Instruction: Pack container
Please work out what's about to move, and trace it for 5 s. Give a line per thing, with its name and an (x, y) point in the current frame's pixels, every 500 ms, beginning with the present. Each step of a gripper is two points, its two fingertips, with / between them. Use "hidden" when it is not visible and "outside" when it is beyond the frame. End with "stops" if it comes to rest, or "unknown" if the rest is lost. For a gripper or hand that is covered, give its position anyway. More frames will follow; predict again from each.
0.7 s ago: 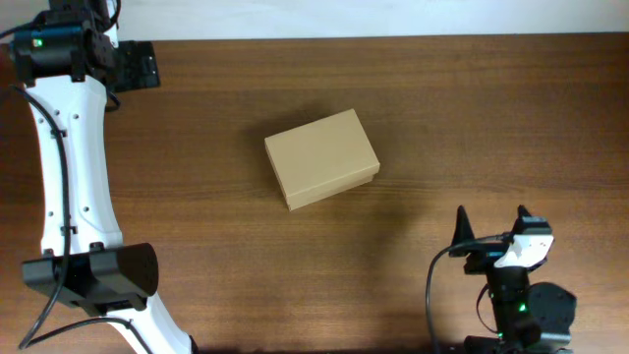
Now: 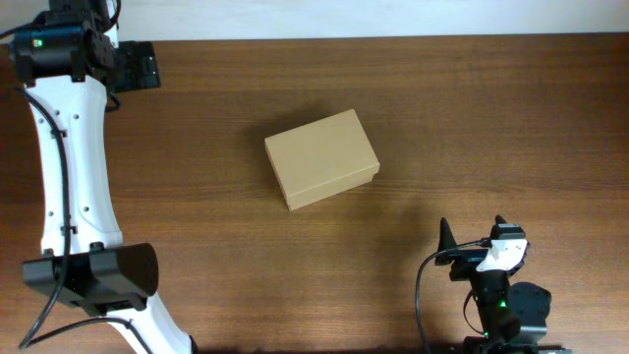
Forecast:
robot's left gripper: (86, 84)/(146, 74) (86, 84)/(146, 74) (86, 84)/(146, 74) (112, 73)/(181, 71) (80, 115)/(158, 105) (117, 195)/(176, 181) (118, 220)/(175, 204) (128, 231)/(181, 215) stops

